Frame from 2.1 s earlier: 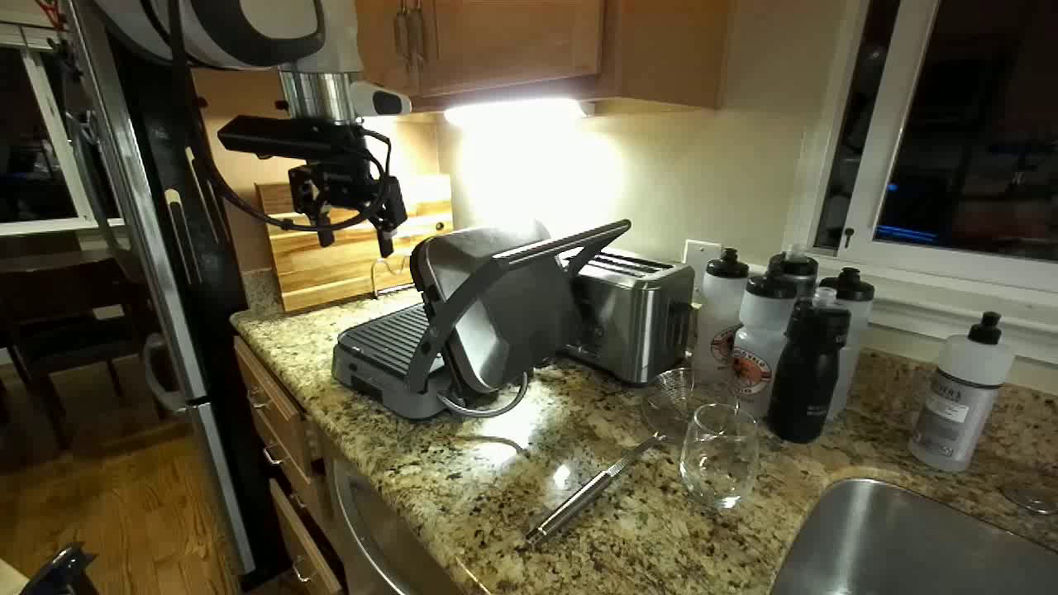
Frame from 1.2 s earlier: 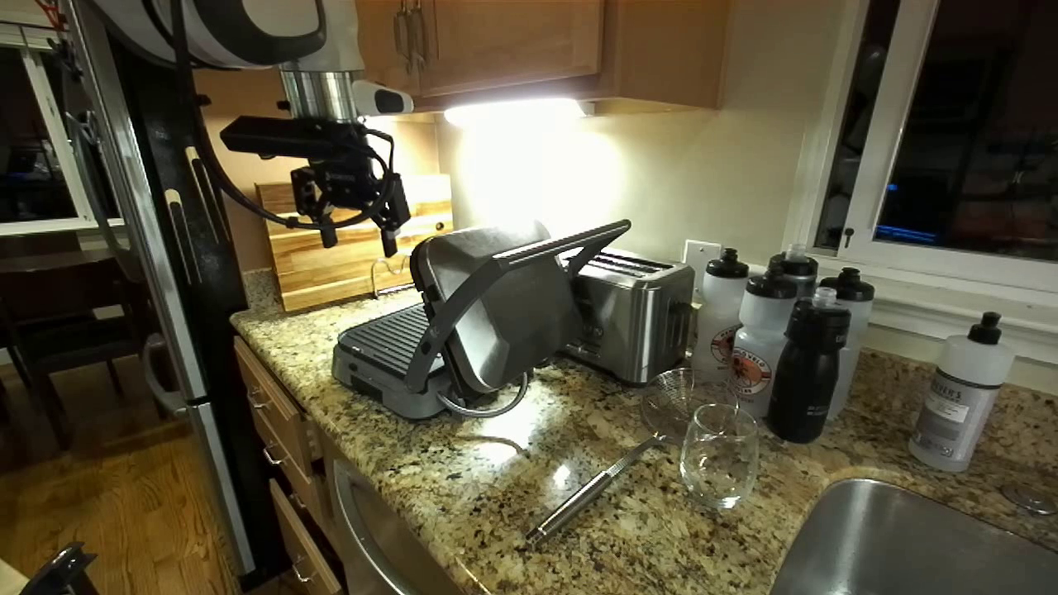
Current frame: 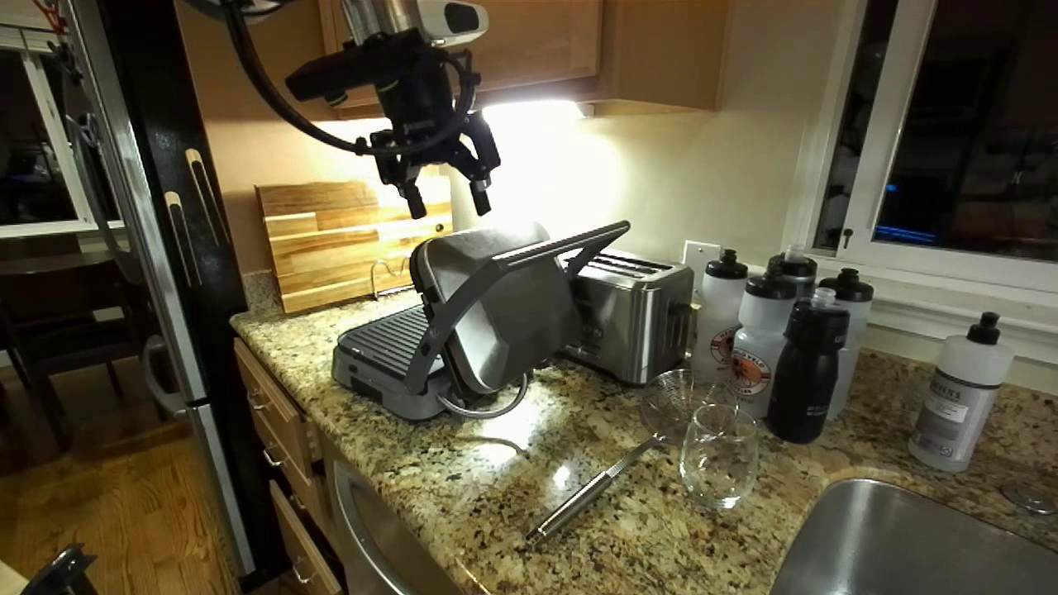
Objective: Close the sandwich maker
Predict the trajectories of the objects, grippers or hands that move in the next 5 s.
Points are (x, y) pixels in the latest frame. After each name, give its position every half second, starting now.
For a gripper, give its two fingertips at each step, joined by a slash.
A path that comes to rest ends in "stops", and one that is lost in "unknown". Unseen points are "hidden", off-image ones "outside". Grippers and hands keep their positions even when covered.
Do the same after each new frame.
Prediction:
silver sandwich maker lid: (501, 306) (501, 306) (501, 306) (501, 306) (501, 306) (501, 306) (499, 305) (492, 301) (482, 295) (460, 290) (440, 293)
gripper: (483, 213)/(424, 217) (541, 216)/(478, 220) (555, 220)/(493, 225) (563, 218)/(501, 223) (584, 235)/(523, 237) (588, 256)/(544, 257) (579, 252)/(562, 252) (574, 246)/(557, 246) (535, 214)/(519, 213) (474, 195)/(460, 194) (415, 218)/(403, 215)

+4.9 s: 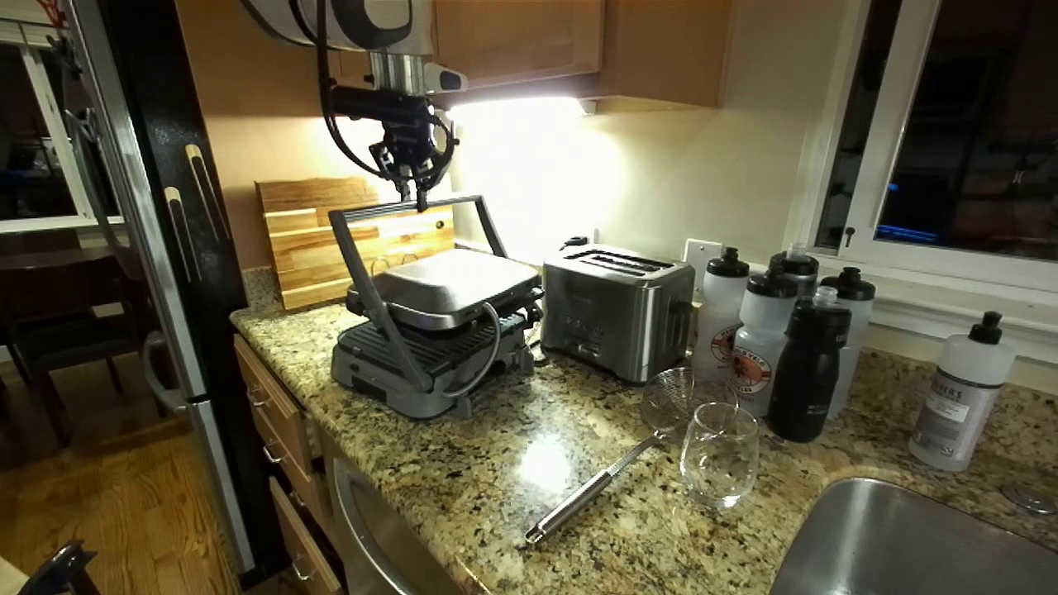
silver sandwich maker lid: (441, 291) (434, 304) (433, 310) stops
gripper: (421, 213)/(408, 210) (394, 247)/(382, 244) (388, 262)/(375, 258) (388, 263)/(376, 258) (392, 256)/(380, 250) (392, 255)/(380, 248) (384, 259)/(378, 256) (382, 245)/(378, 244) (429, 240)/(409, 235) (496, 229)/(451, 221) (543, 242)/(488, 230)

